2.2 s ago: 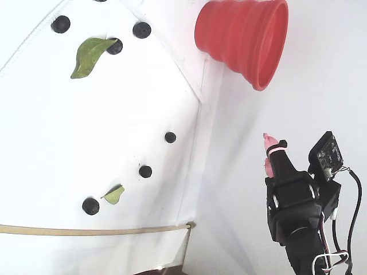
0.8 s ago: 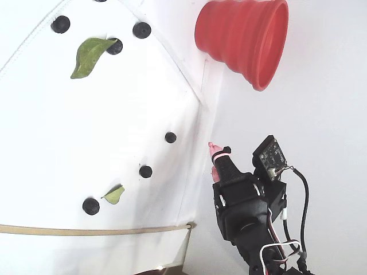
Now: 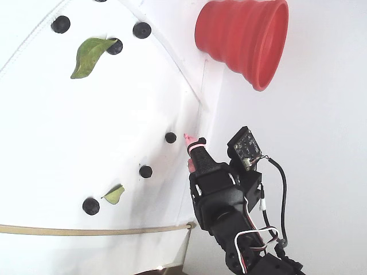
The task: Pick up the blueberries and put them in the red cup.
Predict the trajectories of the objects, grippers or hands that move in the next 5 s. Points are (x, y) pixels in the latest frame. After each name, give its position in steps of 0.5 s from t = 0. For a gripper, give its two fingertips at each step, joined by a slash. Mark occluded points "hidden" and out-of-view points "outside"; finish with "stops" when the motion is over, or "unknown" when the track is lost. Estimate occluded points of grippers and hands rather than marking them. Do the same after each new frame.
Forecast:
small dark blueberry: (170, 137) (170, 137) (170, 137) (170, 137) (170, 137) (171, 138) (168, 138) hidden hidden hidden (210, 114)
black gripper with pink fingertips: (186, 136)/(190, 160) (177, 131)/(181, 155) (172, 122)/(175, 148) (167, 123)/(171, 147) (167, 123)/(171, 145) (168, 124)/(172, 142) (166, 125)/(170, 142) (163, 124)/(169, 141) (171, 117)/(179, 135) (188, 107)/(195, 125) (205, 98)/(212, 118)

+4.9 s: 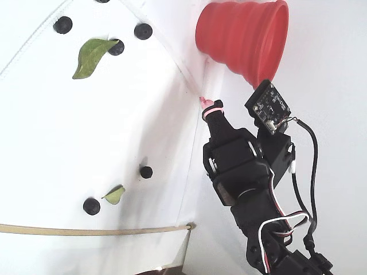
small dark blueberry: (208, 115) (221, 110) (218, 107) (252, 94) (274, 82) (280, 80) (286, 76) hidden hidden hidden hidden
black gripper with pink fingertips: (202, 99)/(209, 119) (216, 92)/(222, 116) (213, 89)/(220, 113) (247, 76)/(253, 101) (269, 64)/(275, 89) (276, 62)/(281, 87) (282, 60)/(286, 84) (293, 53)/(297, 79) (280, 60)/(285, 86) (281, 67)/(284, 94) (279, 79)/(281, 105)

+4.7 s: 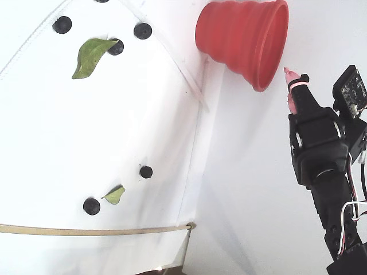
black gripper with pink fingertips: (286, 69)/(289, 96) (274, 85)/(276, 111) (254, 97)/(257, 124) (264, 115)/(265, 141) (245, 133)/(245, 159) (242, 147)/(241, 172) (241, 155)/(240, 180) (208, 165)/(208, 189) (186, 171)/(188, 195) (174, 168)/(177, 192) (161, 167)/(165, 191)

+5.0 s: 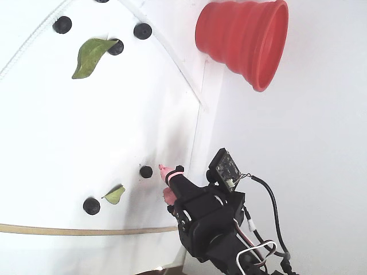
small dark blueberry: (146, 172) (146, 172) (146, 172) (146, 172) (146, 172) (146, 172) (144, 174) (151, 170) (164, 162) (177, 153) (193, 137)
black gripper with pink fingertips: (161, 167)/(165, 191) (151, 164)/(155, 188) (144, 163)/(150, 187) (142, 161)/(148, 185) (142, 160)/(147, 183) (142, 159)/(146, 181) (139, 162)/(144, 183) (145, 158)/(151, 178) (158, 149)/(165, 169) (170, 140)/(178, 161) (186, 124)/(194, 146)

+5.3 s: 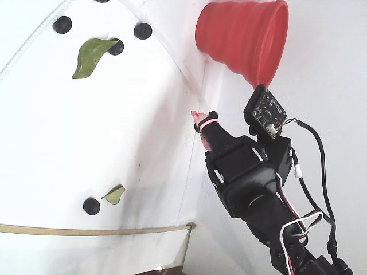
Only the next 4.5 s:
small dark blueberry: (200, 127) (204, 118) (233, 102) (262, 86) (281, 79) (291, 78) hidden hidden hidden hidden
black gripper with pink fingertips: (193, 113)/(201, 135) (197, 104)/(205, 126) (226, 87)/(233, 110) (255, 71)/(262, 95) (275, 64)/(281, 88) (286, 63)/(291, 86) (288, 59)/(293, 84) (284, 62)/(291, 87) (273, 73)/(279, 98) (263, 78)/(270, 104)

